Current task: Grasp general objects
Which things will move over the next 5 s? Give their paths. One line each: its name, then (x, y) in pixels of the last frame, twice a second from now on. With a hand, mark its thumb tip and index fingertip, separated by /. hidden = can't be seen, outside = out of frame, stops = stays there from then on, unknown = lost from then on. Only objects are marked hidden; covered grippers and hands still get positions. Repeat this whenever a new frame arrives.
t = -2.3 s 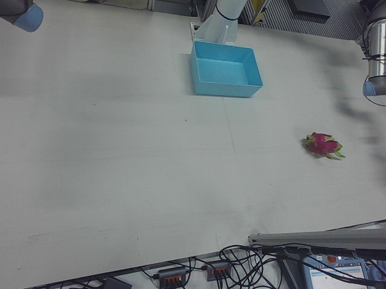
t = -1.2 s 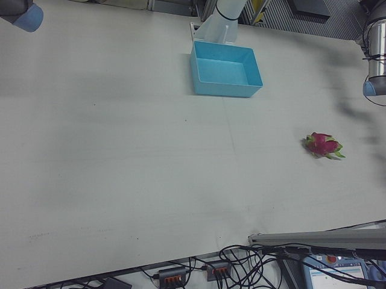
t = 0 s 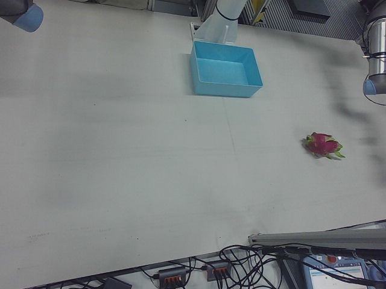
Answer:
five-fingered robot hand: outside outside outside outside (317, 121)/(323, 137) (326, 130)/(320, 143) (333, 137)/(318, 148) (332, 138)/(317, 154) (331, 140)/(315, 160) (323, 137)/(306, 154) (319, 136)/(304, 150)

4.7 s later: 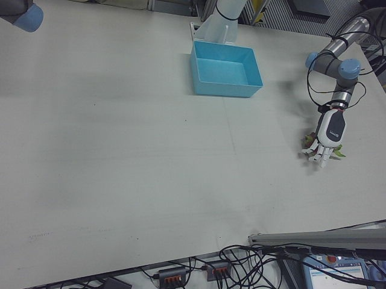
pink dragon fruit: (323, 145) (323, 145) (323, 146) (323, 145) (323, 143) (318, 134) (311, 119) (294, 101) (269, 80) (245, 59) (233, 53)
five-fingered robot hand: (319, 136)/(302, 151) (319, 136)/(305, 149) (319, 136)/(308, 146) (319, 134)/(308, 145) (319, 133)/(307, 144) (315, 123)/(303, 133) (310, 109)/(297, 115) (294, 91)/(281, 94) (271, 70)/(257, 71) (247, 49)/(233, 49) (238, 40)/(224, 36)

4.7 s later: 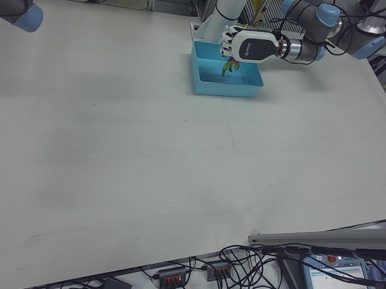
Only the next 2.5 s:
pink dragon fruit: (234, 50) (233, 55) (232, 61) (229, 64) (225, 64) (221, 64)
five-fingered robot hand: (237, 40)/(223, 39) (238, 41)/(224, 34) (239, 42)/(226, 29) (255, 59)/(242, 47) (286, 92)/(276, 92) (311, 120)/(303, 128)

